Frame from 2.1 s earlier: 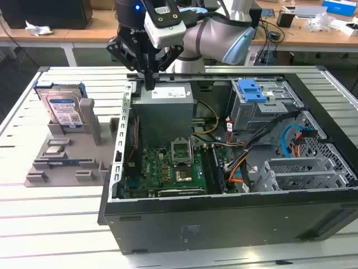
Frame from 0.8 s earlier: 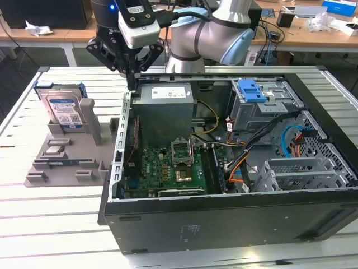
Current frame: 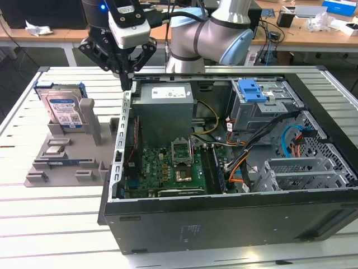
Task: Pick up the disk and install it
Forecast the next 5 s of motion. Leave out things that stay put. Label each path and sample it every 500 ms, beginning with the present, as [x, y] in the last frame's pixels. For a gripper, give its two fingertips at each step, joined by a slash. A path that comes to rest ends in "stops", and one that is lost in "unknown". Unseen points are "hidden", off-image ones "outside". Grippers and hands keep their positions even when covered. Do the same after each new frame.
black two-finger gripper: [124, 90]/[129, 90] [120, 90]/[124, 90] [115, 91]/[119, 90] [110, 91]/[115, 90] [106, 91]/[110, 90] [101, 91]/[105, 90] [96, 91]/[101, 90] [91, 91]/[96, 90] [86, 91]/[91, 90] [82, 91]/[86, 90] [77, 91]/[82, 91]

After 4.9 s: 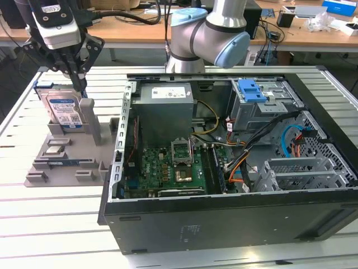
black two-finger gripper: [78, 91]/[83, 91] [73, 91]/[78, 91] [68, 91]/[73, 91] [64, 91]/[68, 91] [59, 91]/[64, 90] [55, 90]/[60, 90] [51, 90]/[55, 89] [47, 89]/[51, 89] [43, 88]/[47, 88] [36, 88]/[41, 87] [26, 88]/[30, 87]

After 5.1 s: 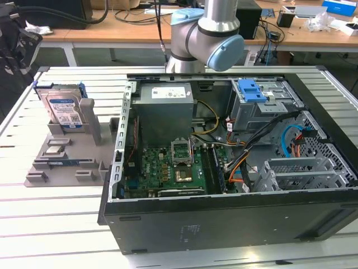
black two-finger gripper: [23, 88]/[28, 87] [16, 88]/[20, 87] [9, 87]/[13, 87] [2, 87]/[6, 86] [1, 83]/[4, 82] [6, 81]/[10, 80] [14, 81]/[19, 80] [19, 80]/[23, 80] stops

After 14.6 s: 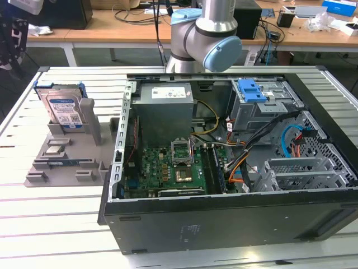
black two-finger gripper: [20, 80]/[22, 78] [20, 80]/[22, 78] [20, 80]/[22, 78] [20, 80]/[21, 77] [19, 81]/[21, 78] [17, 82]/[19, 79] [16, 83]/[18, 80] [17, 82]/[19, 79] [21, 78]/[23, 75] [26, 73]/[27, 70] [31, 68]/[32, 65]

